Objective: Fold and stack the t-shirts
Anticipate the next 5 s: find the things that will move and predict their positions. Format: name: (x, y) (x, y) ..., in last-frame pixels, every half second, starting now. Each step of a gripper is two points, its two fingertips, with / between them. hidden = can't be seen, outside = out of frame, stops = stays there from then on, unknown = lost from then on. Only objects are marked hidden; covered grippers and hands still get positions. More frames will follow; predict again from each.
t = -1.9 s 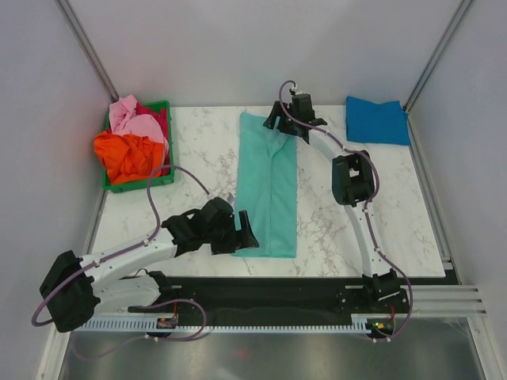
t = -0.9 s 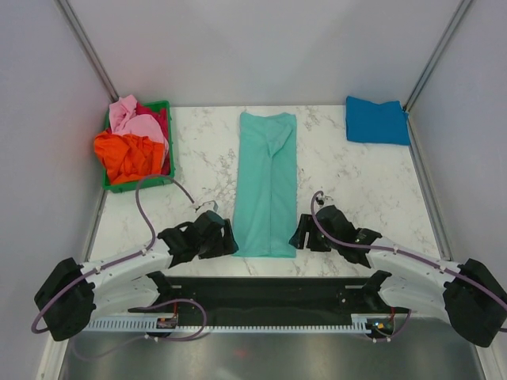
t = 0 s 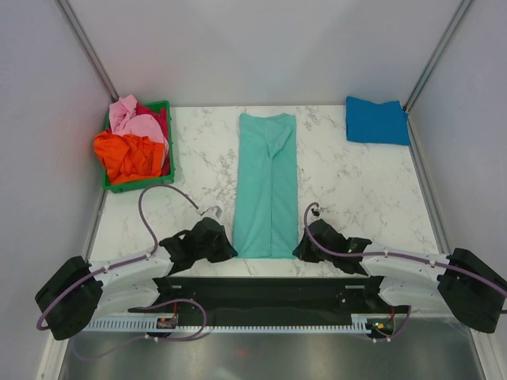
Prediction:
teal t-shirt: (267, 187) (269, 188) (268, 169) (266, 165) (267, 163) (266, 161) (266, 158) (266, 157) (265, 160) (269, 165) (271, 167)
robot's left gripper: (236, 253)/(236, 253) (245, 243)/(245, 243) (239, 197)/(239, 197) (237, 169)/(237, 169) (242, 160)/(242, 160) (238, 159)/(243, 157) (225, 142)/(241, 136) (233, 181)/(248, 177) (235, 197)/(248, 192) (217, 210)/(233, 206) (224, 224)/(244, 219)
robot's right gripper: (295, 253)/(295, 253) (298, 242)/(298, 242) (298, 192)/(298, 192) (295, 170)/(295, 170) (296, 166)/(296, 166) (290, 162)/(291, 162) (294, 147)/(308, 150) (280, 187)/(283, 187) (281, 195)/(284, 196) (295, 202)/(308, 203) (302, 201)/(322, 201)

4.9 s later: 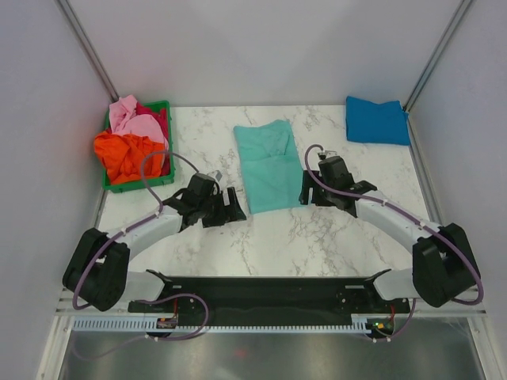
teal t-shirt: (271, 167) (271, 167) (271, 169) (270, 173) (270, 178) (269, 204) (270, 199) (271, 194) (271, 188) (267, 185) (262, 182)
robot's left gripper: (224, 222)/(245, 217) (227, 229)/(245, 223) (230, 221)/(247, 215) (241, 213)/(249, 210) (243, 217)/(243, 217) (250, 243)/(250, 243) (255, 223)/(255, 223) (245, 199)/(245, 199) (242, 177)/(242, 177) (237, 177)/(237, 177) (218, 167)/(237, 155)
robot's right gripper: (301, 198)/(322, 199) (304, 198)/(313, 198) (303, 204)/(303, 204) (295, 212)/(295, 212) (296, 217)/(296, 217) (308, 233)/(308, 233) (311, 208)/(311, 208) (304, 186)/(304, 186) (295, 164)/(295, 164) (284, 158)/(285, 158) (289, 159)/(303, 163)

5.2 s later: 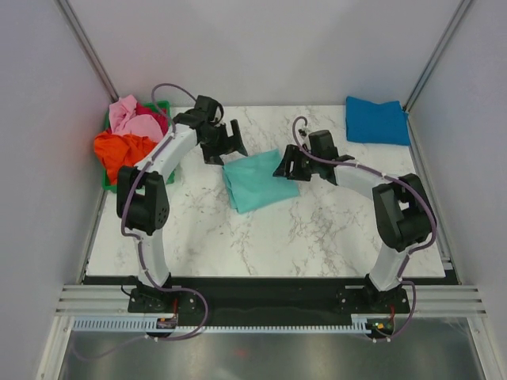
teal t-shirt: (260, 181) (263, 188) (264, 194) (265, 196) (264, 196) (275, 190) (321, 160) (358, 129) (363, 114) (372, 102) (377, 107)
robot's left gripper: (225, 164)/(247, 155) (228, 174)/(250, 170) (222, 139)/(246, 136) (188, 188)/(216, 189) (184, 189)/(212, 190) (183, 188)/(211, 189) (175, 209)/(200, 212) (170, 207)/(195, 206) stops
robot's right gripper: (276, 174)/(289, 176) (277, 197)/(286, 199) (272, 193)/(291, 194) (293, 182)/(312, 186) (286, 178)/(297, 181) (292, 182)/(292, 182) (341, 138)/(341, 138) (374, 102)/(374, 102) (382, 85)/(382, 85) (389, 80)/(389, 80) (395, 86)/(395, 86)

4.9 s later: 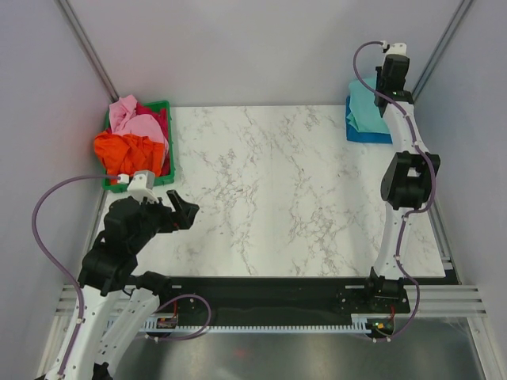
teal t-shirt: (376, 105) (380, 115) stops
robot's right gripper: (392, 85)/(392, 85) (400, 102)/(423, 109) (400, 75)/(423, 86) (338, 111)/(360, 115) (348, 118)/(359, 118) (348, 117)/(358, 117) (350, 123)/(357, 123) (353, 124)/(355, 124) (350, 121)/(355, 121) (353, 120)/(353, 120) (357, 117)/(357, 117)

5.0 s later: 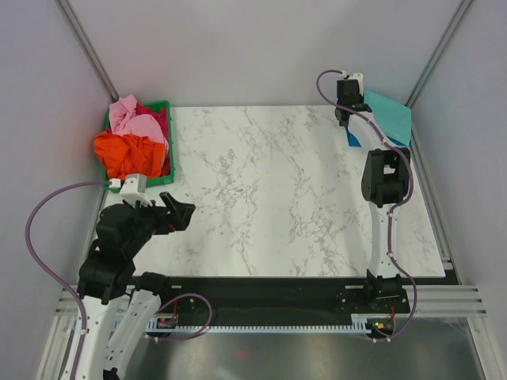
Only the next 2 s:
robot's right gripper: (358, 116)/(358, 116) (361, 131)/(361, 131) (345, 131)/(367, 131) (325, 138)/(351, 142) (304, 201)/(328, 201)

